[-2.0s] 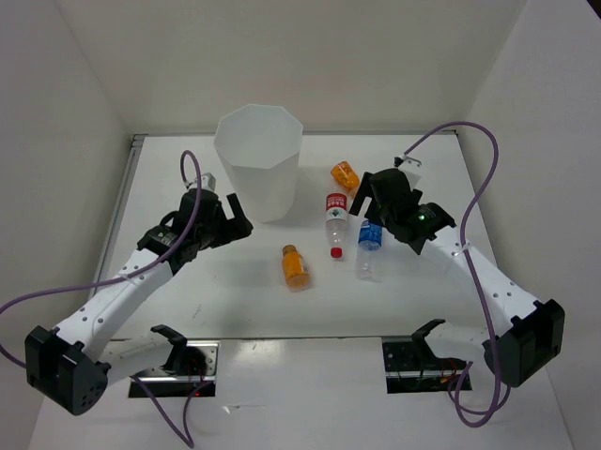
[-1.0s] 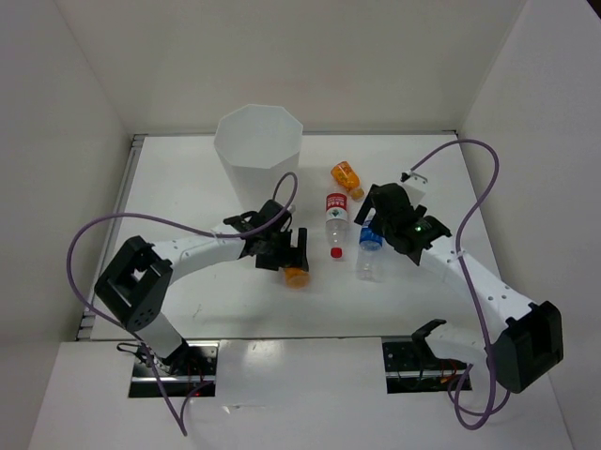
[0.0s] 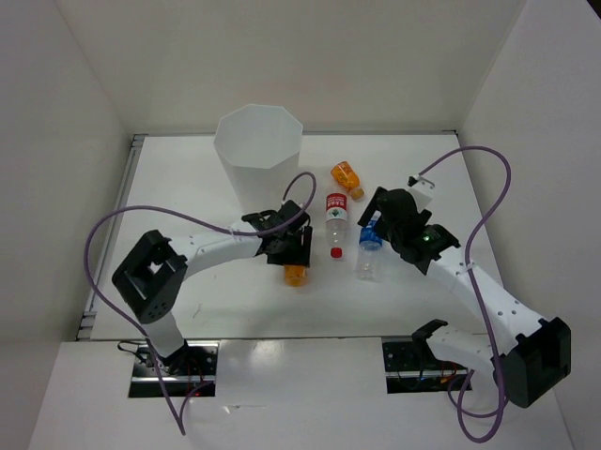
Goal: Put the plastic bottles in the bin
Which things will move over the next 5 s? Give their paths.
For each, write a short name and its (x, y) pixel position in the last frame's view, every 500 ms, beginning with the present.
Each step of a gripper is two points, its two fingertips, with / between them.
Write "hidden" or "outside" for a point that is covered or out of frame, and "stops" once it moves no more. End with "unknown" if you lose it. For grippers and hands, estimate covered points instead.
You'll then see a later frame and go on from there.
orange juice bottle: (296, 264) (277, 142) (249, 115) (266, 162) hidden hidden (269, 175) (269, 175) (269, 175) (269, 175) hidden
clear bottle with blue label: (370, 247) (370, 247) (370, 247) (370, 247) (369, 245) (367, 232) (358, 114) (248, 98) (255, 145) (255, 172) (254, 173)
robot's left gripper: (287, 263)/(309, 265) (268, 135)/(296, 137) (231, 114)/(257, 112) (235, 113)/(269, 112) (208, 142)/(244, 139) (206, 202)/(240, 197) (199, 202)/(233, 196) (205, 211)/(238, 206) (205, 212)/(239, 207) (218, 211)/(251, 207) (297, 213)/(328, 216)
robot's right gripper: (367, 215)/(397, 229) (356, 231)/(385, 243) (353, 233)/(382, 244) (354, 231)/(383, 243) (357, 238)/(385, 250) (363, 239)/(384, 248) (332, 108)/(354, 114) (234, 106)/(257, 101) (236, 127)/(266, 120) (253, 104)/(288, 98) (362, 114)/(395, 126)

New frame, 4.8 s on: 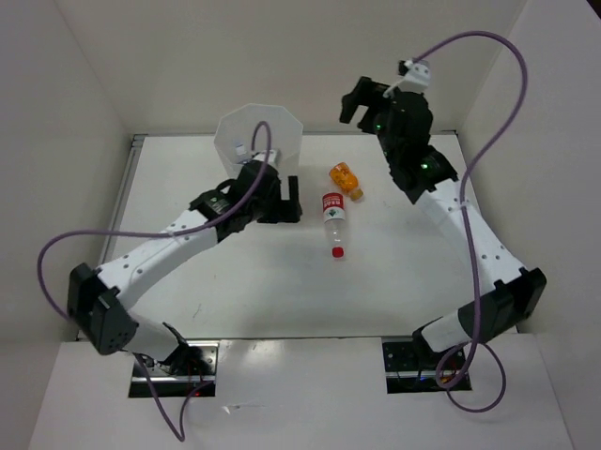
clear bottle with red label and cap: (334, 221) (334, 221) (334, 221) (332, 220) (334, 186) (279, 116) hidden hidden hidden hidden hidden
orange juice bottle: (346, 181) (348, 182) (349, 181) (352, 178) (354, 178) (347, 181) (341, 185) (341, 186) (344, 184) (345, 184) (342, 112)
robot's left gripper: (269, 211)/(301, 211) (318, 216)/(348, 217) (320, 220)/(348, 222) (322, 225)/(340, 227) (319, 198)/(341, 202) (262, 113)/(290, 111) (227, 108)/(258, 103) (237, 104)/(276, 104) (182, 159)/(214, 143) (160, 187)/(187, 165) (162, 185)/(189, 163)
robot's right gripper: (342, 98)/(377, 105) (383, 123)/(414, 140) (411, 120)/(441, 141) (413, 124)/(443, 146) (410, 123)/(440, 145) (383, 136)/(412, 151) (375, 143)/(404, 155) (348, 153)/(376, 154) (330, 177)/(354, 170) (332, 181)/(349, 176) (333, 119)/(356, 112)

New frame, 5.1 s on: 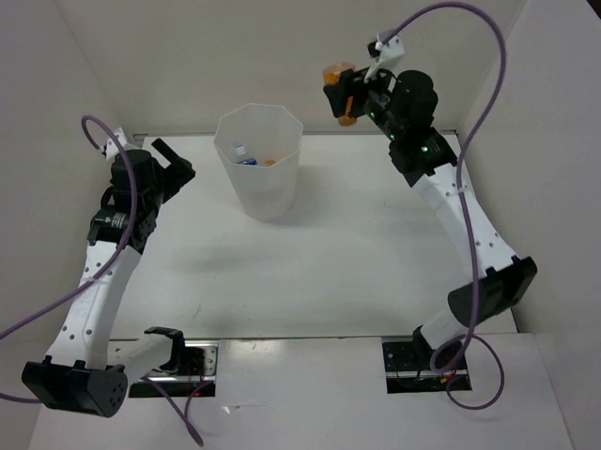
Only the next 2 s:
orange juice bottle: (342, 93) (243, 120) (252, 164) (255, 173) (255, 173)
robot's left gripper: (161, 184)/(188, 162) (162, 181)/(188, 160) (166, 184)/(193, 164) (166, 194)/(195, 175) (163, 207)/(194, 190)
robot's right gripper: (323, 89)/(348, 79) (224, 119)/(244, 106) (233, 108)/(265, 94) (367, 151)/(399, 163) (362, 190)/(392, 203)

